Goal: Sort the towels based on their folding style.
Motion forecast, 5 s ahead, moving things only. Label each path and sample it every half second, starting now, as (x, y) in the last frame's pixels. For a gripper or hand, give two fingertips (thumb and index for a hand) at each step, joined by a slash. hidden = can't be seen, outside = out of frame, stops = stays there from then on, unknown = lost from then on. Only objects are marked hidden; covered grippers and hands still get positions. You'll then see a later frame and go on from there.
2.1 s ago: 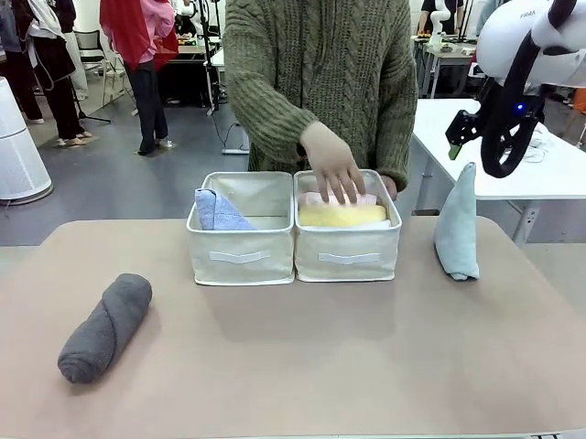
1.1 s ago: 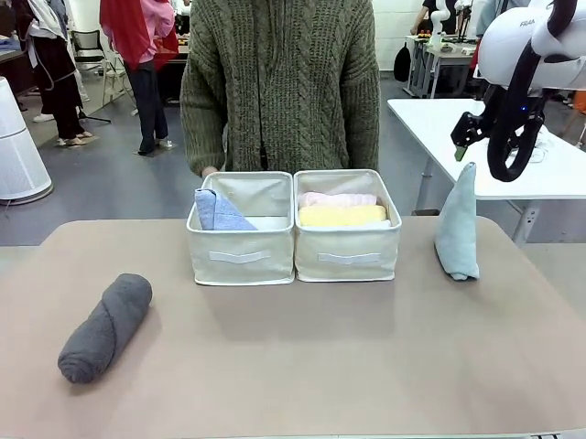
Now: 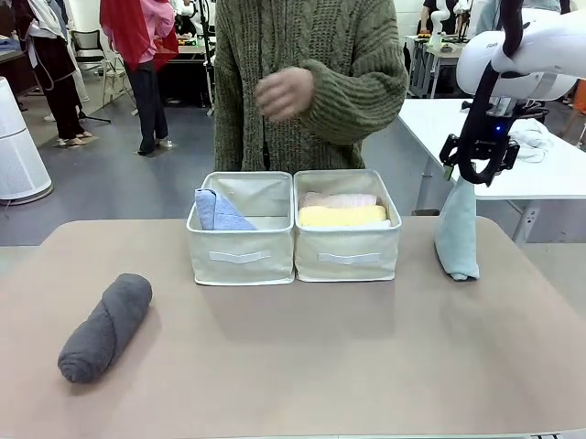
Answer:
dark gray rolled towel: (106, 327) (106, 327) (106, 327) (111, 310) (120, 281) (169, 225) (276, 180) (360, 168) (354, 158) (351, 189) (348, 219)
light teal triangle-folded towel: (457, 228) (457, 228) (459, 226) (468, 216) (480, 200) (460, 192) (517, 199) (584, 233) stops
hand on the left: outside outside outside outside outside outside outside outside (303, 142)/(305, 152) (320, 172)/(316, 184) (338, 202)/(328, 217)
hand on the right: (262, 83)/(255, 93) (179, 206)/(136, 216) (144, 290)/(83, 299) (145, 295)/(87, 309) (146, 265)/(99, 290) (190, 215)/(163, 236) (303, 172)/(292, 187) (347, 156)/(343, 178) (351, 138)/(348, 163) (345, 172)/(341, 197) (340, 207)/(334, 230)
robot's right gripper: (476, 187)/(454, 184) (473, 189)/(454, 186) (466, 189)/(459, 188) (494, 161)/(486, 161) (526, 134)/(517, 135) (446, 141)/(440, 143) (530, 144)/(522, 145) outside stops

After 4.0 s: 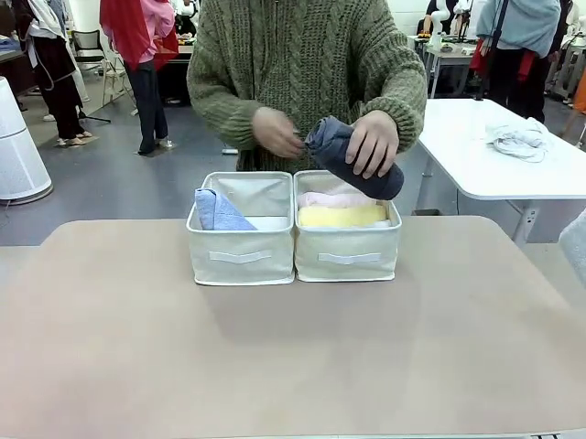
dark gray rolled towel: (354, 158) (351, 189) (348, 219) (348, 229) (348, 239) (348, 245) stops
light teal triangle-folded towel: (584, 233) (584, 233) (584, 233) (584, 233) (584, 233) (574, 209) (531, 177) (499, 179) (501, 178) (369, 134) (299, 131)
hand on the left: (303, 142)/(305, 152) (320, 172)/(316, 184) (338, 202)/(328, 217) (339, 206)/(328, 223) (339, 210)/(328, 229) (339, 212)/(328, 232) (327, 180)/(321, 196) (271, 145)/(276, 157) outside outside outside
hand on the right: (351, 138)/(348, 163) (345, 172)/(341, 197) (340, 207)/(334, 230) (338, 213)/(336, 235) (335, 220)/(337, 240) (335, 220)/(338, 240) (359, 181)/(361, 199) (402, 171)/(407, 178) outside outside outside
robot's right gripper: outside outside outside outside outside outside (529, 111)/(525, 113) (501, 121)/(497, 123) (503, 119)/(499, 121) (365, 79)/(361, 82) (295, 83)/(291, 86)

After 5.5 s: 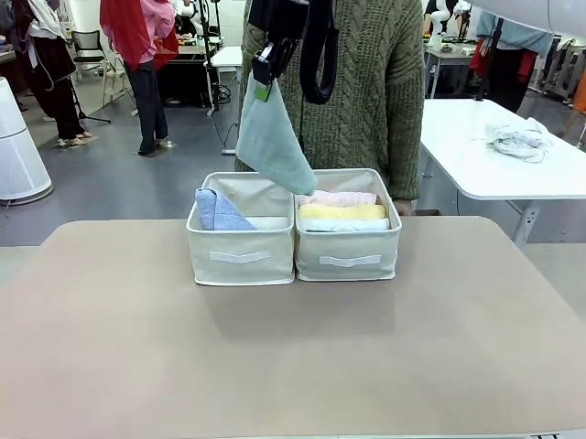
light teal triangle-folded towel: (270, 142) (273, 140) (253, 139) (237, 146) (233, 164) (234, 182) (243, 192) (247, 201) (245, 207) (244, 212) (244, 214)
robot's right gripper: (265, 95)/(261, 98) (267, 90)/(263, 94) (248, 94)/(244, 98) (231, 106)/(228, 110) (228, 123)/(225, 128) (226, 149)/(226, 153) (237, 157)/(236, 161) (238, 172)/(237, 176) (237, 179)/(236, 183) (237, 189)/(236, 192) (239, 177)/(234, 195)

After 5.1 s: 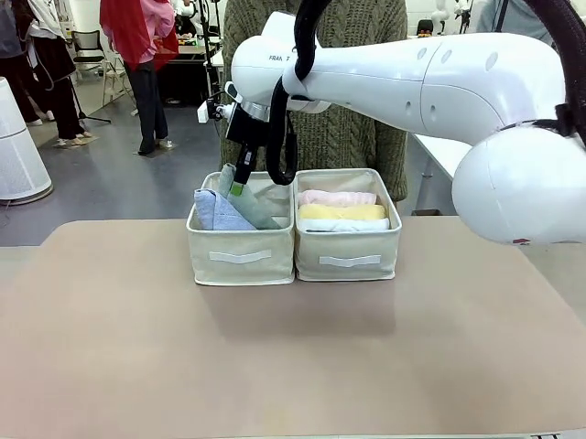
robot's right gripper: (239, 178)/(234, 195) (240, 178)/(235, 195) (241, 176)/(236, 194) (310, 148)/(300, 163) (451, 171)/(433, 190) (459, 176)/(440, 195) (459, 175)/(441, 194) (539, 114)/(550, 132) outside (582, 129)/outside outside

